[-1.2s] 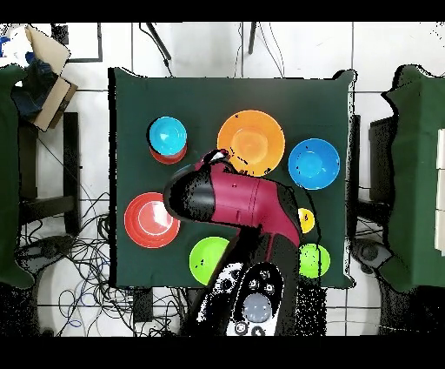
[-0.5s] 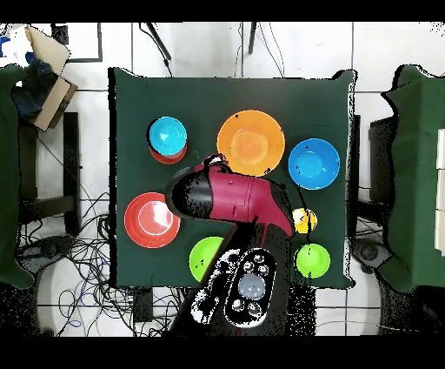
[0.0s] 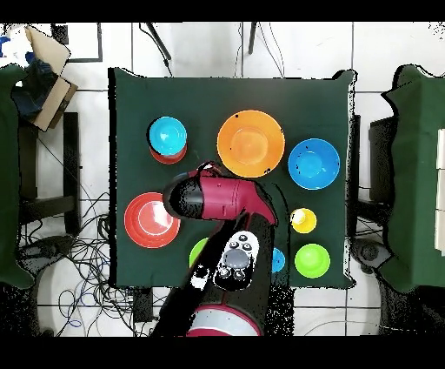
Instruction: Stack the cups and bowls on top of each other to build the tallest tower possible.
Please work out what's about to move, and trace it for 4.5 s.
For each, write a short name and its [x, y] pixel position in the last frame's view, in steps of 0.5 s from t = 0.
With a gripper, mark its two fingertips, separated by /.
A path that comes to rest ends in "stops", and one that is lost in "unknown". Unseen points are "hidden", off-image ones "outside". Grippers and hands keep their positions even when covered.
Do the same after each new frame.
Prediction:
gripper: [223, 169]/[233, 178] [215, 179]/[225, 189] [209, 196]/[220, 205] [207, 205]/[218, 213] [202, 206]/[213, 214] [198, 221]/[209, 228] [193, 226]/[204, 233] [193, 230]/[204, 236] [199, 236]/[210, 243] [201, 242]/[210, 249]

